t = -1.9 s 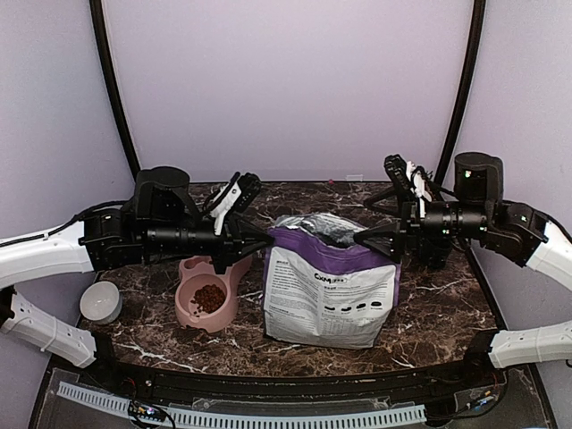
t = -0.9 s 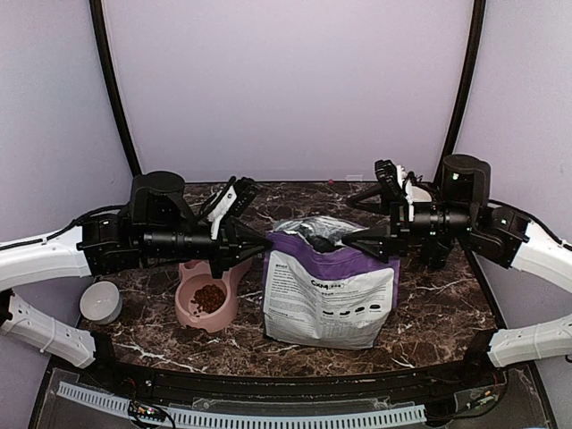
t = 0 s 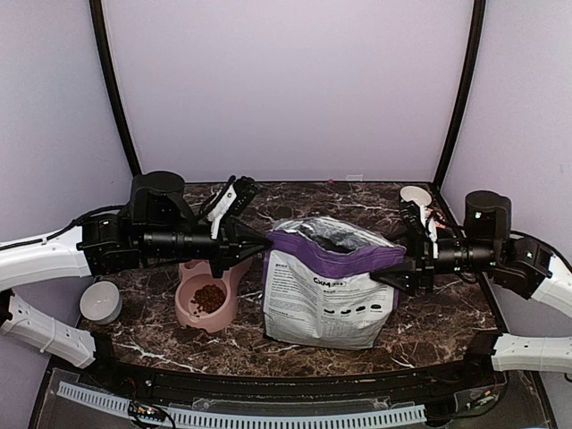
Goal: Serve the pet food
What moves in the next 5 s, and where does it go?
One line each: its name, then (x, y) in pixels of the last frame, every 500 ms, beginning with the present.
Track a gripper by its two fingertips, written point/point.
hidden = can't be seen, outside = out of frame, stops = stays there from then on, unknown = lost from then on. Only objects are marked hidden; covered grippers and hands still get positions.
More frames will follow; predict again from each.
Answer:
robot's left gripper: (271, 240)/(271, 240) (270, 239)/(270, 239) (254, 245)/(254, 245) (243, 212)/(253, 243) (262, 226)/(266, 255) (285, 239)/(285, 244) (280, 240)/(280, 240) stops
robot's right gripper: (371, 273)/(375, 246) (374, 255)/(374, 255) (378, 254)/(378, 254) (375, 251)/(375, 251) (375, 251)/(375, 251) (375, 252)/(375, 252) (377, 251)/(377, 251) (373, 247)/(374, 246) (368, 257)/(375, 239) (372, 248)/(372, 248) (376, 250)/(376, 250)

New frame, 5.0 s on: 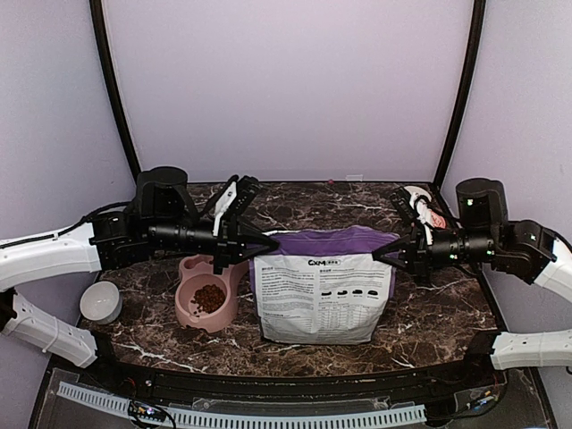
robot's right gripper: (376, 250)/(376, 250) (376, 251)/(378, 247) (365, 238)/(378, 212) (335, 234)/(346, 202) (300, 237)/(312, 203) (282, 246)/(290, 218) (285, 244)/(286, 240) (293, 249)/(297, 231) (306, 247)/(306, 247) (325, 247)/(329, 227) (329, 243)/(329, 243)

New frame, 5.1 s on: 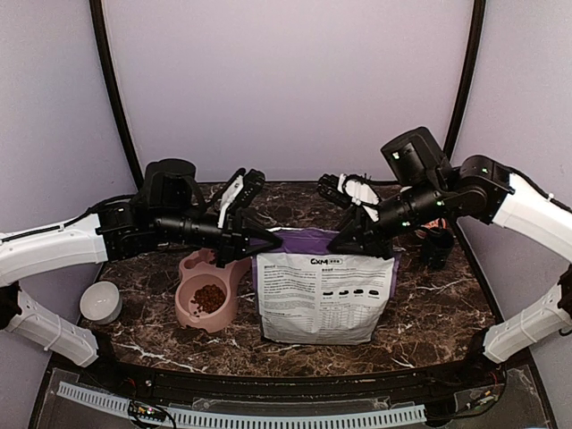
robot's left gripper: (281, 239)/(281, 239) (281, 239)/(281, 239) (282, 239)/(282, 239) (282, 239)/(282, 239) (281, 239)/(281, 239) (281, 238)/(281, 238) (280, 238)/(280, 238) (280, 238)/(280, 238) (280, 230)/(282, 237) (298, 225)/(301, 236) (303, 229)/(303, 229)
robot's right gripper: (330, 245)/(331, 239) (343, 242)/(343, 242) (351, 243)/(353, 235) (354, 245)/(356, 235) (368, 250)/(368, 250) (380, 250)/(380, 248) (385, 255)/(389, 243) (391, 252)/(391, 252) (375, 258)/(384, 234) (352, 249)/(357, 229) (352, 239)/(352, 239)

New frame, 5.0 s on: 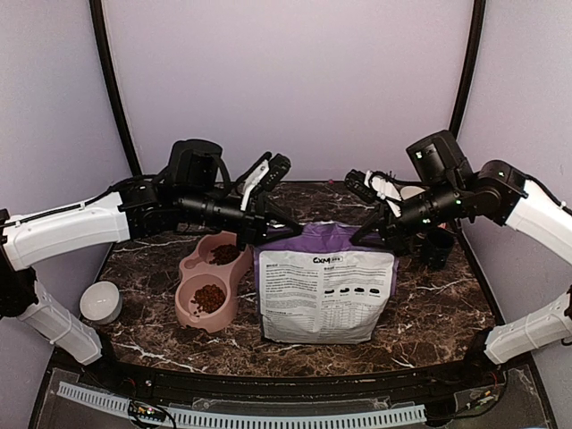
purple and white pet food bag: (324, 282) (324, 282) (324, 282) (323, 282) (325, 282) (324, 282) (320, 283) (317, 283) (315, 282) (333, 281) (364, 281)
robot's left gripper: (303, 228)/(303, 228) (286, 225)/(286, 227) (283, 226)/(283, 226) (271, 221)/(274, 232) (306, 224)/(309, 238) (305, 234)/(306, 236) (285, 235)/(285, 235) (286, 235)/(286, 235) (286, 236)/(286, 236) (282, 223)/(289, 241) (277, 216)/(286, 236)
robot's right gripper: (352, 239)/(352, 239) (367, 235)/(368, 231) (369, 235)/(369, 235) (376, 243)/(380, 232) (373, 246)/(377, 235) (373, 241)/(373, 241) (358, 239)/(365, 217) (315, 245)/(321, 216) (301, 241)/(301, 241) (323, 240)/(323, 240) (363, 242)/(366, 232)

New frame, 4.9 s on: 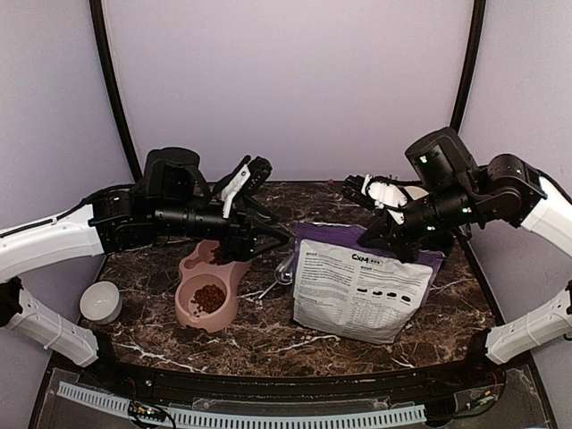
purple and white pet food bag: (363, 282) (366, 281) (366, 281) (366, 281) (367, 281) (372, 281) (381, 279) (391, 276) (399, 273) (400, 271) (400, 265)
robot's left gripper: (280, 219)/(289, 239) (271, 220)/(281, 240) (266, 221)/(275, 242) (263, 220)/(274, 241) (259, 219)/(273, 245) (256, 216)/(271, 242) (255, 214)/(271, 242) stops
robot's right gripper: (359, 239)/(359, 239) (349, 256)/(359, 226) (346, 247)/(350, 231) (347, 237)/(347, 237) (348, 236)/(348, 236) (353, 235)/(353, 235) (377, 236)/(377, 236) (385, 229)/(385, 229) (393, 223)/(393, 223) (397, 219)/(397, 219) (399, 213)/(399, 213)

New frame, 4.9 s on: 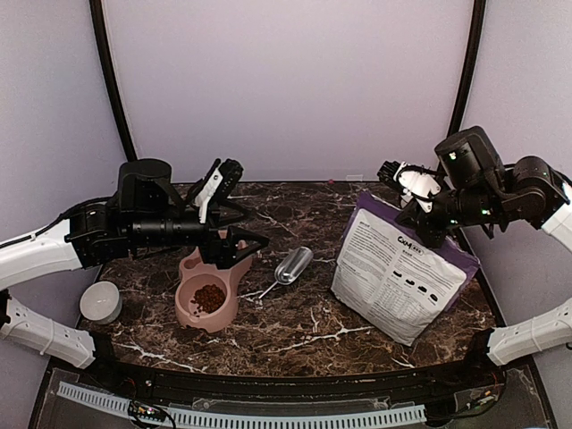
purple and white pet food bag: (401, 268) (388, 244) (375, 219) (366, 197) (371, 182) (374, 174) stops
robot's left gripper: (252, 213)/(269, 241) (242, 204)/(261, 231) (230, 207)/(249, 233) (226, 207)/(246, 232) (226, 210)/(246, 235) (225, 210)/(246, 235) (224, 211)/(245, 235) (195, 201)/(225, 220) (159, 192)/(195, 204) (149, 193)/(186, 200) (150, 198)/(186, 203)
robot's right gripper: (399, 215)/(399, 215) (392, 195)/(392, 195) (372, 164)/(372, 164) (370, 140)/(370, 140) (375, 125)/(375, 125) (381, 120)/(381, 120) (388, 71)/(404, 69) (395, 85)/(423, 82) (426, 153)/(460, 154) (436, 187)/(470, 197) (442, 184)/(475, 196)

